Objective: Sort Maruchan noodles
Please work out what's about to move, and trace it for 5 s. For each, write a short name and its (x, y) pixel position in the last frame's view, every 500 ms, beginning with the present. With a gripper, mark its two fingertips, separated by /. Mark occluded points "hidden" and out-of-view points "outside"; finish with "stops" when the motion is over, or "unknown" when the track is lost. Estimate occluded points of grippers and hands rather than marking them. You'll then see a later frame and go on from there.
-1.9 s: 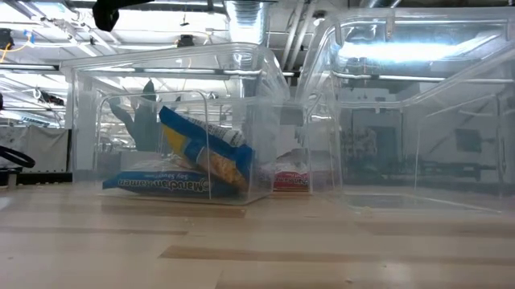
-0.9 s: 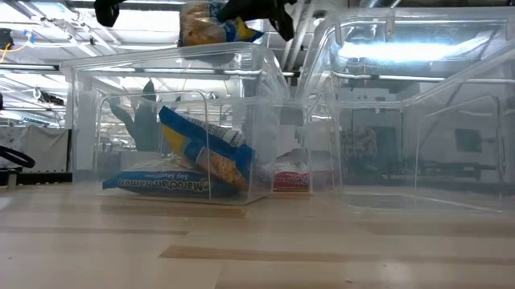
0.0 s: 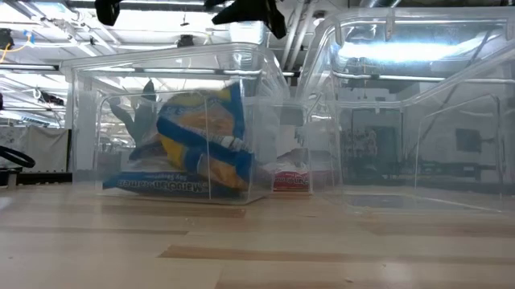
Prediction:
robot's right gripper: (207, 20)/(216, 36) (305, 8)/(310, 32) outside/(350, 20) outside/(339, 18) outside/(341, 24) (337, 9)/(343, 39) (337, 12)/(344, 42) (338, 13)/(344, 43) (338, 14)/(345, 43) outside outside

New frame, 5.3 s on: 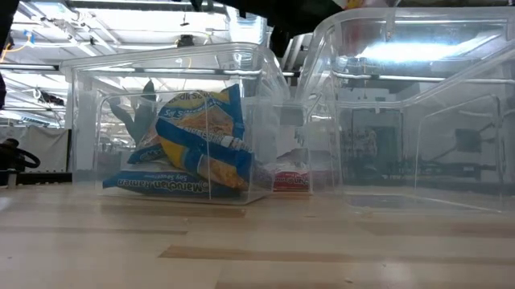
orange-red ramen packet: (366, 22) (366, 22) (366, 22) (371, 98) (369, 177) stops
robot's left gripper: (349, 19)/(349, 19) (349, 20)/(349, 20) (349, 20)/(349, 20) (345, 26)/(354, 10) (313, 10)/outside outside outside outside stops

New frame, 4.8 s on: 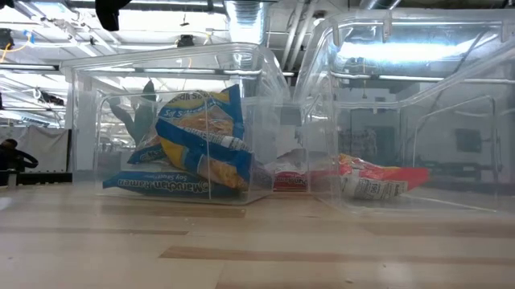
orange-red ramen packet: hidden hidden hidden (385, 52) (387, 106) (388, 149) stops
robot's left gripper: outside outside outside outside outside outside (197, 69)/(213, 53) (205, 127)/(219, 113) (200, 160)/(212, 146) (196, 164)/(201, 161) (202, 146)/(202, 146)
robot's right gripper: outside outside outside (364, 35)/(370, 52) outside outside outside outside outside stops

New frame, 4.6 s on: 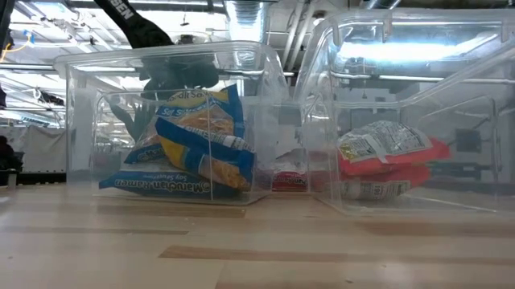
orange-red ramen packet: (388, 149) (388, 149) (388, 149) (388, 149) (388, 149) (388, 149) (390, 153) (392, 159) (394, 163) stops
orange-red ramen packet: hidden hidden hidden (215, 24) (283, 7) (324, 3) (338, 34) (346, 74) (352, 107) stops
robot's left gripper: (198, 163)/(200, 161) (201, 137)/(201, 137) (183, 73)/(183, 73) (216, 6)/(216, 6) outside outside outside outside outside outside (137, 11)/(137, 11)

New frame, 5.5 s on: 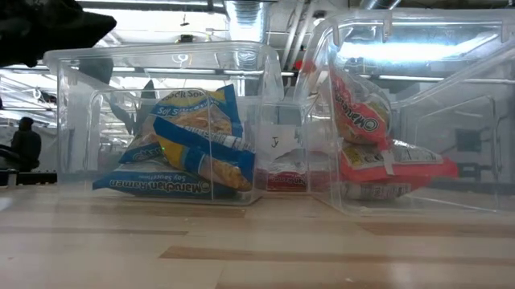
robot's left gripper: (114, 21)/(114, 21) (117, 51)/(117, 51) (115, 69)/(115, 69) (115, 69)/(115, 69) (127, 71)/(127, 71) (133, 75)/(133, 75) (129, 75)/(129, 75) stops
robot's right gripper: outside outside outside outside outside outside outside (412, 31)/(411, 32) (408, 81)/(408, 81) (410, 88)/(406, 92) (410, 89)/(406, 93)

